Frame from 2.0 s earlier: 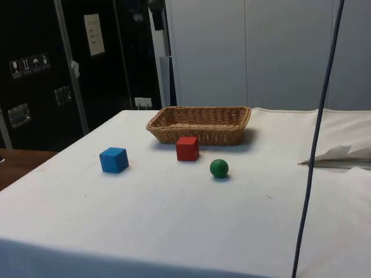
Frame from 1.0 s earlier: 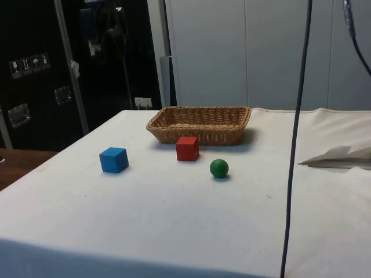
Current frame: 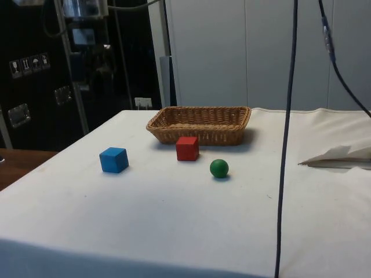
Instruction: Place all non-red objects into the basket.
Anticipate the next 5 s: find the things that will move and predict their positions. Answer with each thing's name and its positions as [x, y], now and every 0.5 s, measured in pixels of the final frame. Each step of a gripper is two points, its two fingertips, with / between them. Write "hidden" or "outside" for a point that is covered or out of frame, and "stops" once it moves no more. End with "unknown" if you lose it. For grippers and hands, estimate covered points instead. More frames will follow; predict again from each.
blue cube: [114, 160] [114, 160] [114, 160] [114, 160] [114, 160] [114, 160] [113, 161] [111, 163] [109, 155] [114, 141] [126, 123]
robot gripper: [89, 103]/[110, 93] [100, 115]/[117, 104] [99, 126]/[117, 114] [100, 136]/[117, 124] [99, 148]/[117, 136] [99, 157]/[116, 145] [101, 162]/[115, 151] [102, 166]/[114, 156] [101, 159]/[112, 149] [106, 144]/[117, 135] [119, 126]/[128, 118]

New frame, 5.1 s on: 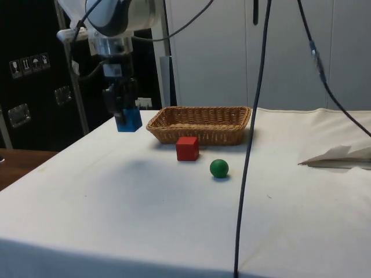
blue cube: [128, 119] [143, 105] [157, 98] [164, 103] [168, 114] [173, 125] stops
robot gripper: [121, 123]/[130, 115] [136, 108]/[144, 101] [150, 101]/[158, 94] [157, 105]/[165, 99] [162, 114]/[171, 108] [167, 123]/[176, 118] [166, 120]/[177, 114] [169, 103]/[181, 97] [175, 87]/[187, 82] [185, 71]/[194, 67] [193, 55]/[201, 52]

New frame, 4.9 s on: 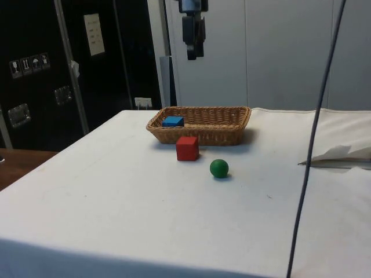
robot gripper: [192, 59]/[200, 56] [196, 44]/[202, 42] [202, 38]/[207, 36] [209, 41]/[213, 38] [217, 43]/[219, 39] [215, 70]/[218, 62] [214, 96]/[217, 86] [215, 118]/[218, 106] [215, 138]/[219, 125] [216, 156]/[220, 142] [216, 173]/[220, 157]

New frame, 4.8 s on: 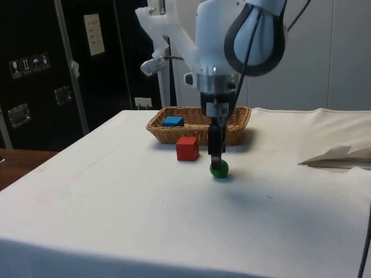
green ball: [219, 169] [219, 169] [219, 169] [213, 157] [207, 145] [202, 130] [201, 118] [201, 107] [205, 106] [212, 114] [216, 120]
robot gripper: [216, 169]/[221, 152] [214, 182]/[219, 165] [212, 177]/[216, 165] [206, 165]/[211, 154] [200, 153]/[205, 142] [195, 137]/[201, 127] [194, 124]/[200, 115] [194, 114]/[199, 105] [199, 113]/[203, 104] [206, 120]/[210, 112] [211, 126]/[215, 117]

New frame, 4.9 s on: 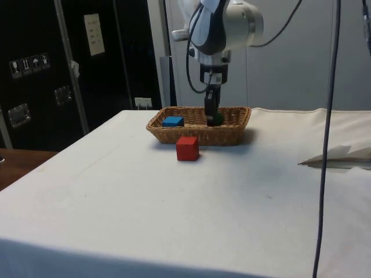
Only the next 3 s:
green ball: [216, 119] [215, 127] [214, 131] stops
robot gripper: [210, 125]/[214, 117] [211, 128]/[216, 119] [208, 123]/[213, 114] [202, 115]/[208, 104] [195, 107]/[200, 96] [186, 101]/[191, 91] [179, 96]/[184, 86]

